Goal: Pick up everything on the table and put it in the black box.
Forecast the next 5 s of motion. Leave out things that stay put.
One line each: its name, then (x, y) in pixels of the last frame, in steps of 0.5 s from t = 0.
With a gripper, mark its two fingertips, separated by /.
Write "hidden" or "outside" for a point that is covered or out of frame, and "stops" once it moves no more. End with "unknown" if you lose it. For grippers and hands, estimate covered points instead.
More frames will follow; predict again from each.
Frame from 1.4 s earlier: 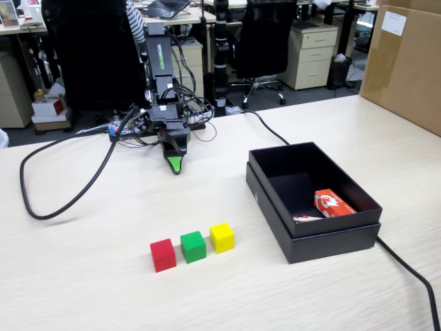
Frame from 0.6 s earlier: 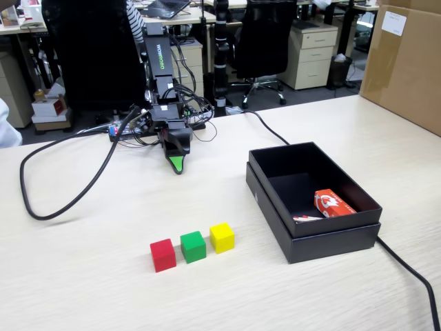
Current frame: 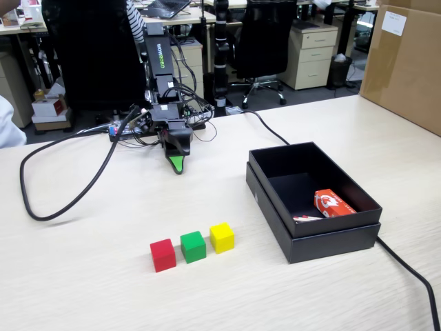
red cube: (163, 255) (163, 255) (163, 255) (163, 255) (163, 254) (163, 233) (189, 170) (274, 148) (277, 162) (279, 177) (280, 185)
black gripper: (179, 173)/(187, 154) (173, 187)/(178, 181) (166, 201)/(170, 208) (160, 215)/(162, 235) (161, 243)/(164, 262) (162, 232)/(164, 246) (187, 171)/(192, 182) (266, 147)/(284, 152) (250, 147)/(268, 149) (235, 146)/(252, 145) (217, 164)/(231, 165)

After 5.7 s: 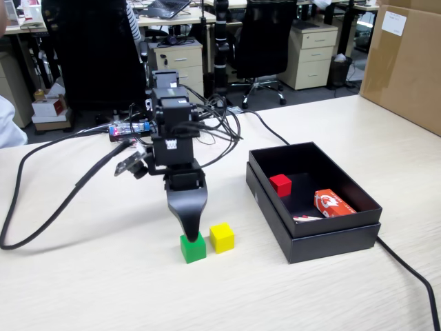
green cube: (193, 247) (193, 221) (193, 195) (217, 177) (275, 172) (286, 181) (285, 193) stops
yellow cube: (222, 238) (222, 238) (222, 238) (222, 238) (222, 238) (222, 238) (222, 238) (222, 238) (222, 238) (221, 238) (242, 193)
black gripper: (187, 226)/(192, 241) (188, 209)/(194, 223) (190, 191)/(196, 205) (213, 179)/(223, 190) (270, 174)/(286, 181) (279, 172)/(299, 177) (274, 165)/(298, 167) (233, 173)/(251, 175) (217, 209)/(231, 221) (216, 233)/(227, 245) (236, 195)/(250, 203)

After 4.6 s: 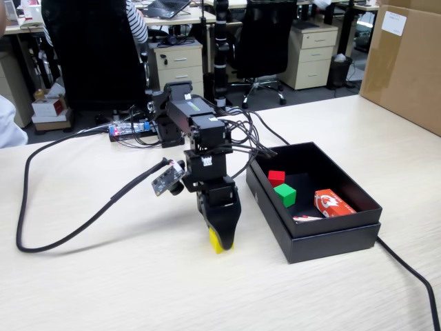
yellow cube: (221, 238) (247, 182) (273, 126) (276, 171) (279, 176) stops
black gripper: (216, 237)/(227, 249) (242, 184)/(256, 192) (267, 131)/(285, 134) (271, 173)/(287, 181) (263, 151)/(289, 151) (214, 131)/(233, 127) (181, 143)/(191, 138) (180, 162)/(189, 153) (182, 171)/(190, 156) stops

